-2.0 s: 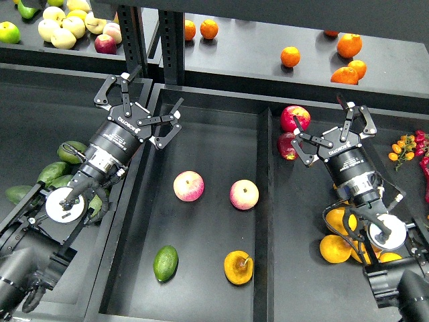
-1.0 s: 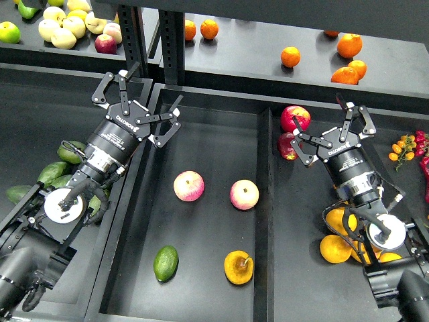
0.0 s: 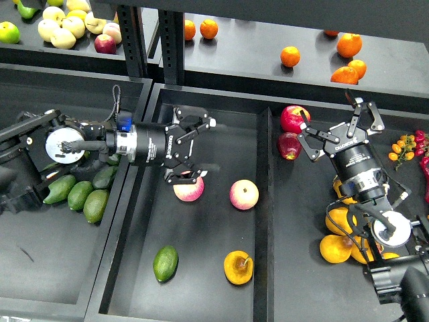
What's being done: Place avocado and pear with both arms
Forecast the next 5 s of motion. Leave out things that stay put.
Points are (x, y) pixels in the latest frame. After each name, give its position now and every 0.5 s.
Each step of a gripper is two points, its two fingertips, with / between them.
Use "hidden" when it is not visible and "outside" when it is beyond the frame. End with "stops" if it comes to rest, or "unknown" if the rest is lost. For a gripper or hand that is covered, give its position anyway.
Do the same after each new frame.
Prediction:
green avocado: (166, 264) (166, 264) (166, 264) (166, 264) (165, 264) (163, 267) (161, 244) (136, 198) (91, 183) (67, 180) (65, 197)
robot's left gripper: (212, 158)/(197, 187) (187, 225)/(162, 239) (168, 244)/(142, 254) (166, 248)/(141, 259) (167, 254)/(142, 265) (164, 262)/(149, 268) (167, 253)/(155, 258) (126, 186)/(114, 193) (56, 173)/(41, 182) (55, 191)/(40, 201) (67, 200)/(47, 213)
robot's right gripper: (353, 93)/(311, 110) (356, 94)/(314, 111) (356, 97)/(315, 113) (356, 97)/(315, 114) (356, 97)/(315, 113) (356, 97)/(315, 113) (356, 98)/(315, 115) (355, 99)/(314, 115) (354, 99)/(313, 116) (354, 99)/(313, 116) (353, 103)/(313, 119)

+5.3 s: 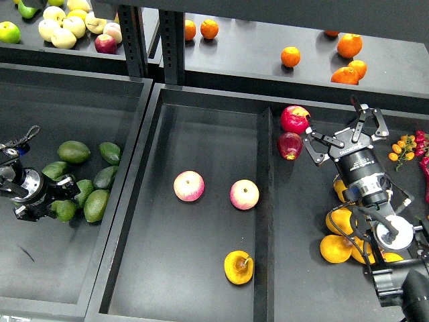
green avocado: (64, 207) (58, 211) (54, 212) (54, 211) (54, 211) hidden hidden hidden hidden hidden hidden
robot's left gripper: (68, 199)/(46, 213) (64, 182)/(33, 204) (92, 95)/(86, 130) (135, 73)/(157, 108) (136, 81)/(168, 109) (139, 78)/(175, 110) (143, 86)/(177, 119) (147, 90)/(181, 123) (152, 95)/(184, 129) (153, 97)/(186, 130) (155, 98)/(187, 132)
robot's right gripper: (353, 103)/(313, 119) (353, 103)/(312, 119) (352, 103)/(311, 119) (347, 103)/(308, 121) (335, 110)/(298, 129) (326, 104)/(289, 125) (266, 143)/(258, 180) (259, 198)/(274, 231) (261, 207)/(274, 239) (250, 221)/(266, 253) (250, 226)/(265, 259)

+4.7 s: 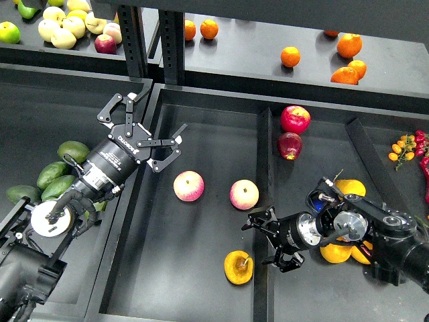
robot's left gripper: (155, 97)/(187, 131) (155, 98)/(187, 132) (157, 101)/(189, 135) (158, 102)/(190, 136) (160, 105)/(191, 139) (161, 106)/(192, 140) (161, 106)/(192, 140) (160, 111)/(190, 145) (162, 114)/(192, 147) stops
robot's right gripper: (250, 226)/(266, 258) (250, 226)/(263, 260) (248, 249)/(261, 284) (247, 253)/(259, 284) (244, 256)/(252, 277) (261, 256)/(264, 264) (262, 252)/(265, 260) (264, 239)/(275, 274) (255, 242)/(266, 278) (248, 244)/(260, 278) (244, 247)/(254, 276)

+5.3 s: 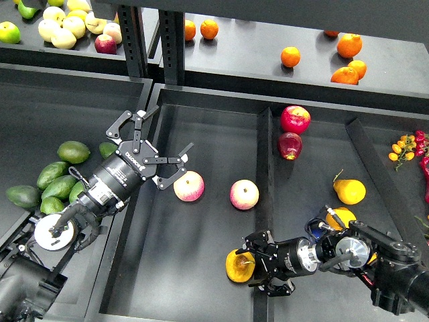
yellow pear: (240, 266) (240, 266) (240, 266) (237, 259) (233, 246) (276, 233) (290, 263) (293, 276) (298, 279) stops
robot's left gripper: (162, 115)/(192, 149) (163, 116)/(193, 150) (165, 118)/(194, 152) (165, 123)/(194, 157) (165, 124)/(194, 158) (166, 125)/(194, 159) (168, 126)/(196, 161) (168, 126)/(196, 161) (168, 126)/(196, 161) (168, 125)/(197, 159) (168, 117)/(198, 152)
robot's right gripper: (246, 248)/(256, 275) (250, 247)/(258, 270) (252, 248)/(255, 259) (246, 249)/(247, 251) (244, 230)/(244, 231) (291, 215)/(292, 217) (312, 254)/(312, 256) (310, 264)/(313, 276) (327, 225)/(330, 259) (338, 171)/(329, 207) (293, 122)/(267, 151)

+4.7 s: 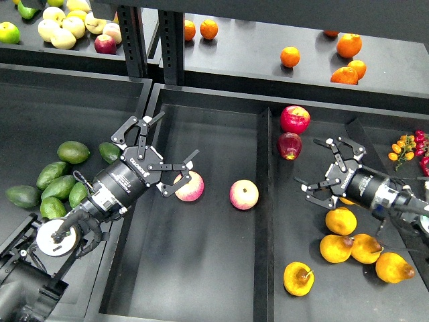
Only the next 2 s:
robot's left gripper: (168, 121)/(197, 156) (161, 100)/(193, 134) (154, 90)/(188, 122) (161, 74)/(194, 106) (162, 74)/(194, 106)
robot's right gripper: (321, 145)/(302, 178) (281, 120)/(254, 147) (312, 107)/(277, 127) (316, 92)/(281, 114) (325, 88)/(289, 109)

